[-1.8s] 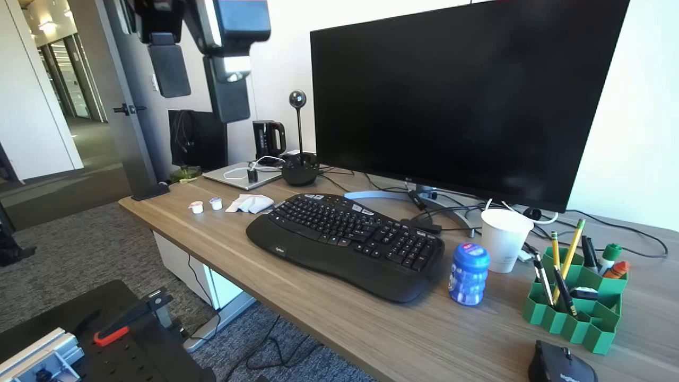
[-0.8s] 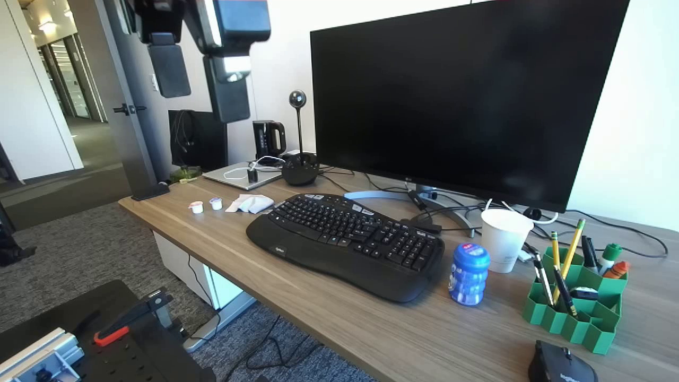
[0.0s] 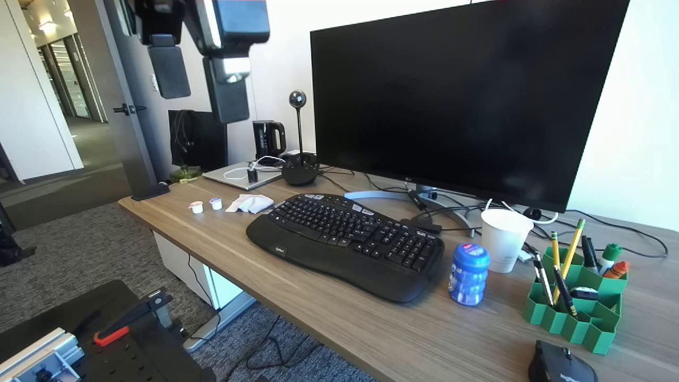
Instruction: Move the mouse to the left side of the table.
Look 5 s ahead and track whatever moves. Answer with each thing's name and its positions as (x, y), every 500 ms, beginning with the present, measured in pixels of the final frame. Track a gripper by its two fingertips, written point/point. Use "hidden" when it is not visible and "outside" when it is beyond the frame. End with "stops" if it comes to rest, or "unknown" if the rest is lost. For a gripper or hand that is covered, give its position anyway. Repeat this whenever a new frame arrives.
gripper: (229, 120)/(177, 97) (259, 121)/(209, 100) (329, 112)/(276, 97) (445, 118)/(377, 108) (525, 144)/(452, 131) (568, 150)/(493, 136) (643, 152)/(550, 134) (642, 136)/(542, 116) (636, 133)/(531, 112) (635, 148)/(530, 128) (607, 210)/(509, 181)

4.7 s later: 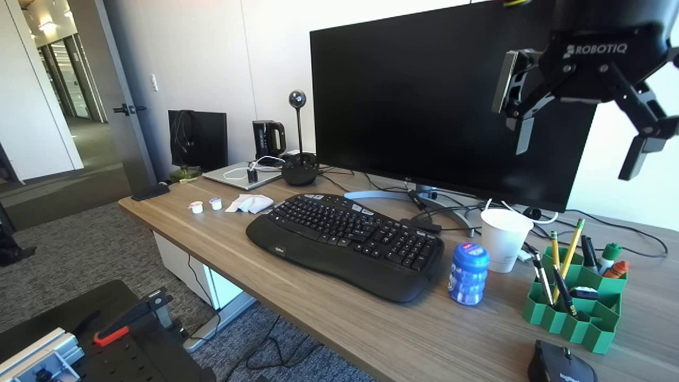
gripper: (623, 175)/(522, 152) (605, 242)/(508, 207) (650, 313)/(535, 261) outside/(558, 288) (674, 346)/(547, 292) (676, 344)/(551, 291) (674, 368)/(557, 317) outside/(553, 338) outside/(537, 348) stops

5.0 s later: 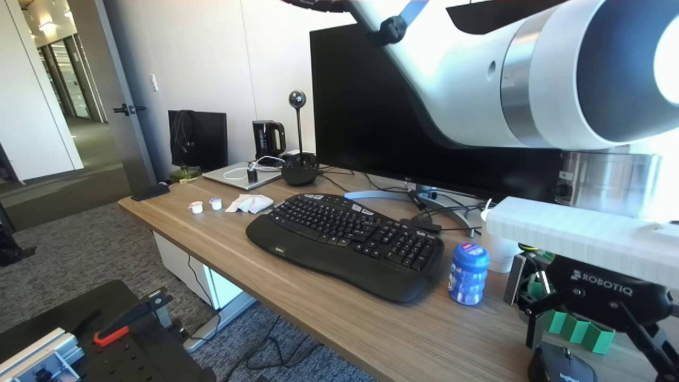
black computer mouse: (561, 370) (561, 370) (561, 370) (561, 370) (561, 370) (562, 371) (565, 372) (568, 373) (575, 374) (601, 373) (628, 380)
gripper: outside/(537, 347) (609, 381)/(513, 340) (642, 381)/(540, 342) outside/(551, 348) outside/(531, 349) outside/(529, 360) outside/(529, 366) outside/(539, 377) outside/(545, 376) outside/(567, 372) outside/(590, 380)

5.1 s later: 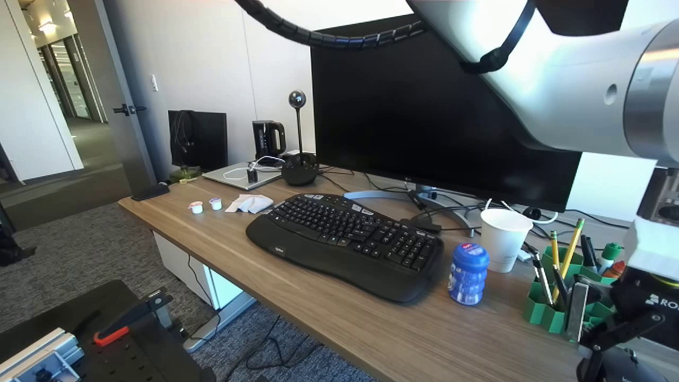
black computer mouse: (631, 381) (613, 381) (585, 380) (554, 368) (519, 361) (485, 357) (453, 351) (421, 348) (410, 341) (398, 327) (382, 324)
gripper: outside/(590, 381) outside outside/(548, 380) outside/(520, 366) outside/(490, 359) outside/(460, 359) (479, 374)/(425, 353) (449, 367)/(398, 351) (435, 357)/(386, 343) (422, 340)/(376, 330) (405, 340)/(361, 332)

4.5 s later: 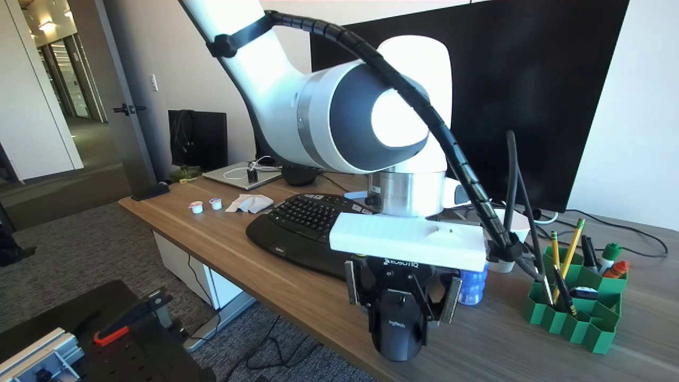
black computer mouse: (397, 326) (381, 324) (365, 322) (360, 314) (356, 318) (352, 323) (352, 326) (352, 330) (357, 327) (362, 323) (367, 322)
gripper: (421, 340)/(375, 329) (404, 340)/(360, 333) (387, 333)/(345, 328) (383, 322)/(341, 318) (379, 324)/(338, 321) (375, 331)/(333, 328) (374, 339)/(332, 337) (375, 338)/(334, 336) (380, 332)/(339, 329) (384, 330)/(345, 327) (386, 329)/(349, 325)

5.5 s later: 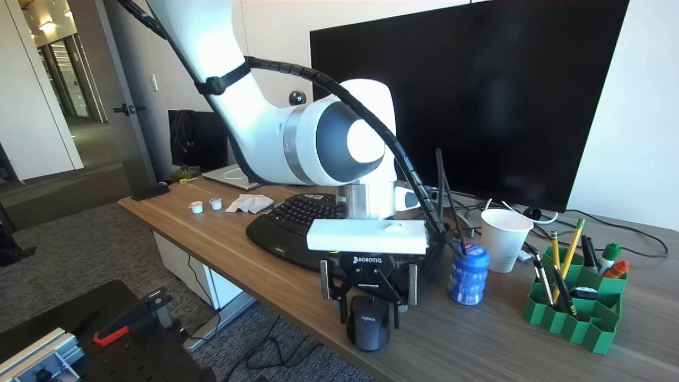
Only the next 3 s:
gripper: (393, 324)/(347, 320) (401, 318)/(346, 313) (431, 316)/(370, 305) (458, 321)/(392, 301) (448, 326)/(387, 300) stops

